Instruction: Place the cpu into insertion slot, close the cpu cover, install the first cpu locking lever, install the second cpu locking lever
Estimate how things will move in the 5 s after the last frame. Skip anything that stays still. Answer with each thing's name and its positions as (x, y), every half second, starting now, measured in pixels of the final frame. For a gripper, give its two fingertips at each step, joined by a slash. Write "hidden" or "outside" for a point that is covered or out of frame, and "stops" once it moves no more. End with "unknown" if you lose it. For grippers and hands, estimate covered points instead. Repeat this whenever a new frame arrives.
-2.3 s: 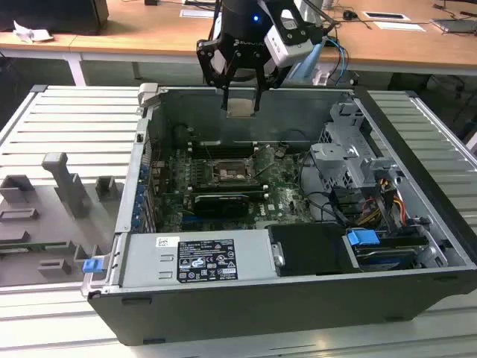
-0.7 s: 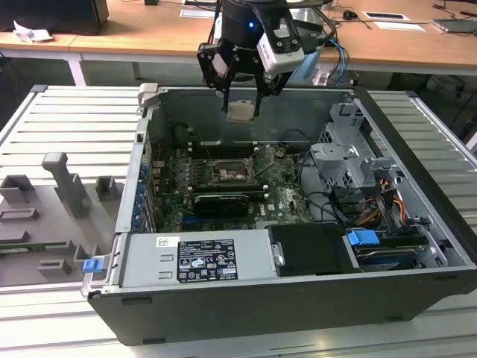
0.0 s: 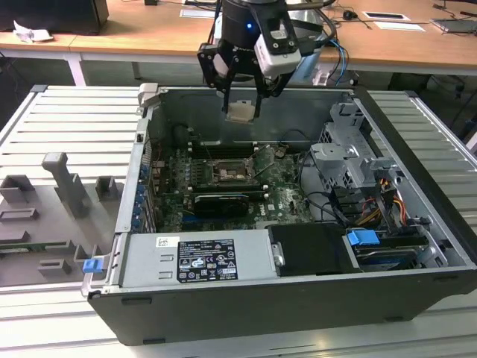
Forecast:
silver CPU chip: (241, 113) (241, 114) (241, 115) (241, 116) (241, 117) (241, 118) (241, 120) stops
gripper: (254, 117)/(228, 114) (255, 120)/(229, 115) (255, 121)/(230, 115) (255, 122)/(230, 116) (255, 124)/(230, 117) (255, 125)/(231, 118) (255, 126)/(231, 119) (255, 128)/(232, 119) stops

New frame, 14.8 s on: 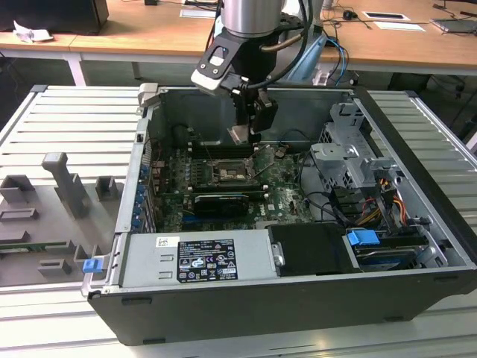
silver CPU chip: (242, 133) (243, 135) (243, 136) (243, 137) (242, 141) (241, 145) (241, 149) (240, 151) (238, 153) stops
gripper: (253, 145)/(243, 129) (252, 146)/(244, 130) (252, 148)/(244, 132) (252, 149)/(244, 133) (251, 152)/(243, 136) (251, 157)/(243, 141) (250, 161)/(242, 145) (248, 163)/(242, 147) (246, 166)/(240, 150) stops

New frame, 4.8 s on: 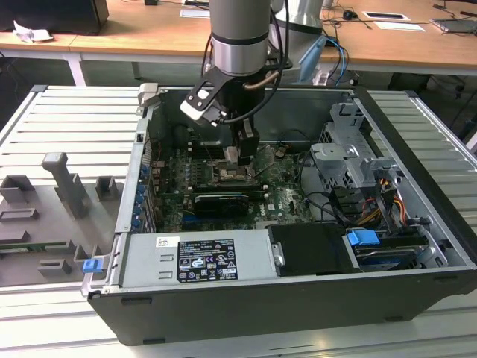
silver CPU chip: (236, 154) (236, 155) (236, 157) (236, 159) (236, 161) (235, 163) (234, 164) (233, 165) (233, 168) stops
gripper: (243, 167)/(238, 150) (243, 168)/(238, 152) (243, 170)/(238, 154) (243, 171)/(238, 155) (243, 173)/(238, 157) (242, 176)/(238, 159) (240, 179)/(238, 163) (236, 177)/(234, 161) (235, 179)/(233, 164) stops

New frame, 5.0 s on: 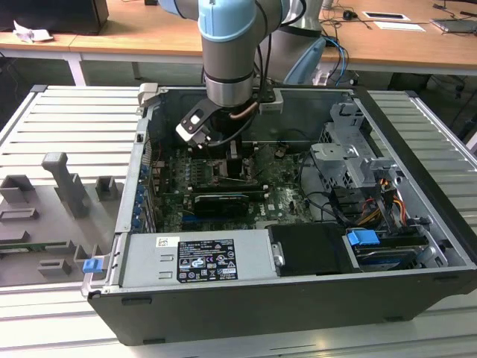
gripper: (234, 181)/(232, 166) (234, 182)/(233, 166) (234, 182)/(233, 167) (234, 182)/(233, 167) (235, 181)/(232, 163) (235, 178)/(233, 162) (234, 172)/(234, 168) (234, 169)/(234, 169) stops

